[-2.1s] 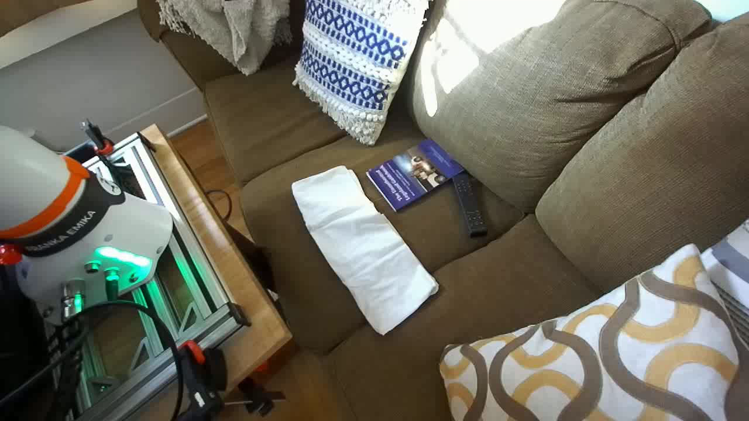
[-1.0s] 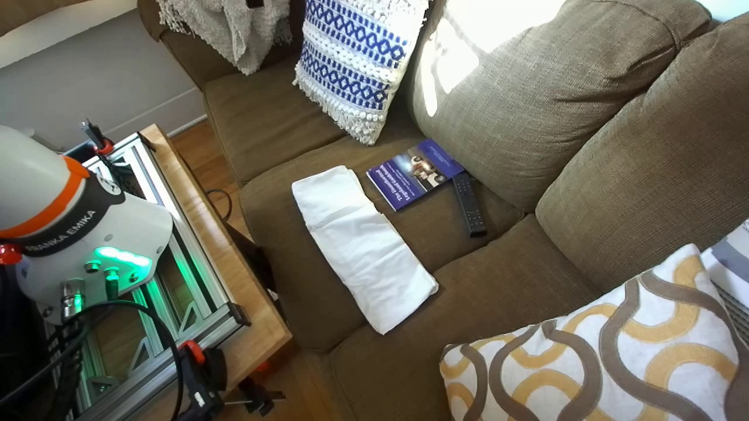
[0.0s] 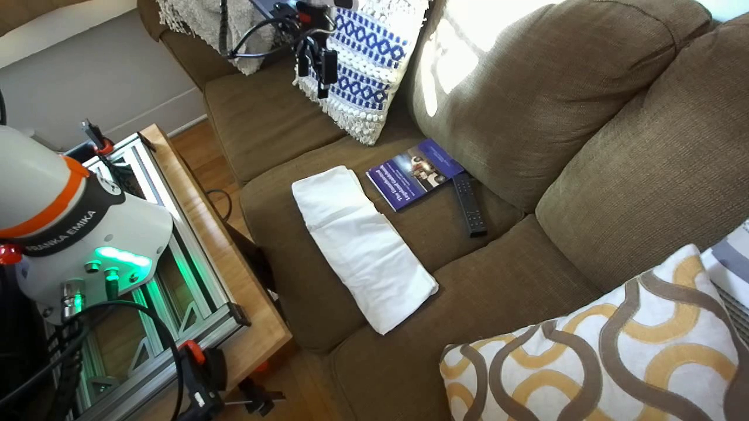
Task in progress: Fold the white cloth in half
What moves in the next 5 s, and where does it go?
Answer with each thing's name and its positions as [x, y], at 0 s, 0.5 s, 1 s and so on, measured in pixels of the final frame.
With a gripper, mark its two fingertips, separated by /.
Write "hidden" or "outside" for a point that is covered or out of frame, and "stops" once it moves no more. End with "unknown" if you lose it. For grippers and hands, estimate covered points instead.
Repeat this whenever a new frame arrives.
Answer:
white cloth: [363, 249] [363, 249] [363, 249] [363, 249] [363, 249] [363, 249] [363, 249] [363, 249] [362, 246] [358, 238] [350, 204]
gripper: [323, 96]/[305, 76] [327, 101]/[309, 82] [329, 128]/[312, 112] [331, 157]/[314, 142] [337, 168]/[321, 154] [334, 176]/[318, 162] [332, 184]/[322, 174] [329, 181]/[327, 179] [327, 174]/[326, 173] [323, 161]/[321, 160] [321, 131]/[320, 130]

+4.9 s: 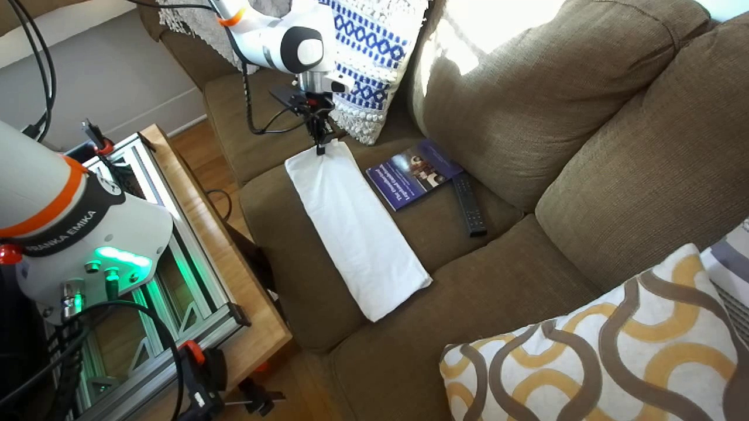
white cloth: [356, 230] [340, 158] [338, 148] [340, 156] [342, 164] [343, 172] [344, 179] [345, 184] stops
gripper: [321, 152]/[320, 151] [316, 76]/[314, 76] [324, 81]/[323, 80] [318, 103]/[317, 102] [325, 127]/[324, 126] [332, 140]/[330, 139] [332, 146]/[330, 145] [333, 175]/[332, 174] [347, 194]/[345, 193] [353, 194]/[349, 191] [355, 196]/[342, 186]

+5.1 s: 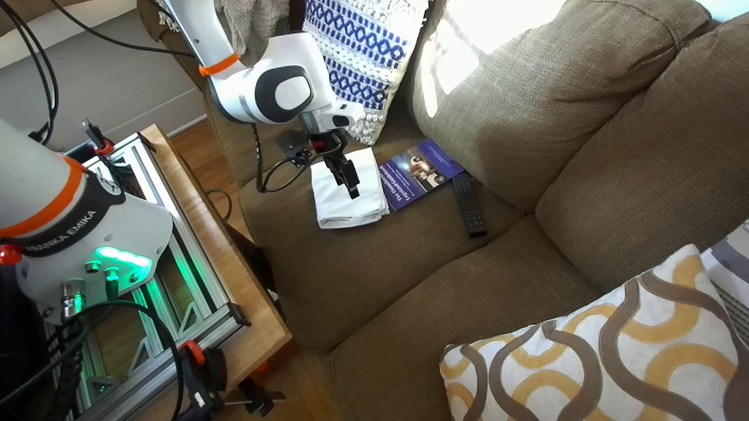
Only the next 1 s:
gripper: [354, 195]/[341, 183] [333, 193]/[323, 173] [344, 170]/[336, 147]

